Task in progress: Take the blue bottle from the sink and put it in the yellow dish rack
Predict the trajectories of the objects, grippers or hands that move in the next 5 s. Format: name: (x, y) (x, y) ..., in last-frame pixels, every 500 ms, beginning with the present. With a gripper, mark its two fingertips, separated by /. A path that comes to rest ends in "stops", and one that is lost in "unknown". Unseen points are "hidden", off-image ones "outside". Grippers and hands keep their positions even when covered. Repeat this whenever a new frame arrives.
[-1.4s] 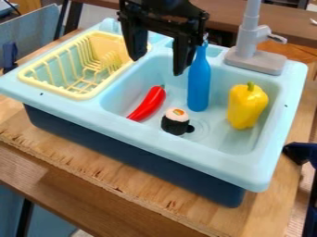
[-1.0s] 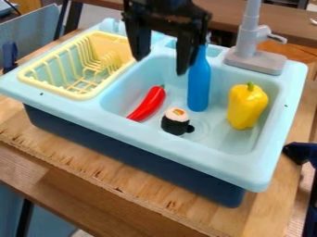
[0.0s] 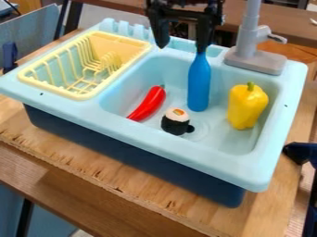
blue bottle: (199, 80) (199, 80) (199, 80) (182, 60) (164, 41) (110, 29) (73, 37) (72, 50) (85, 65) (89, 67) (90, 67)
black robot gripper: (162, 47)/(201, 52) (173, 51)/(212, 54) (184, 57)/(213, 59) (167, 34)/(191, 35) (150, 11)/(169, 12) outside (42, 13)/(58, 13) (52, 24)/(68, 23) (67, 44)/(82, 43) (62, 48)/(91, 46) (54, 38)/(90, 34)

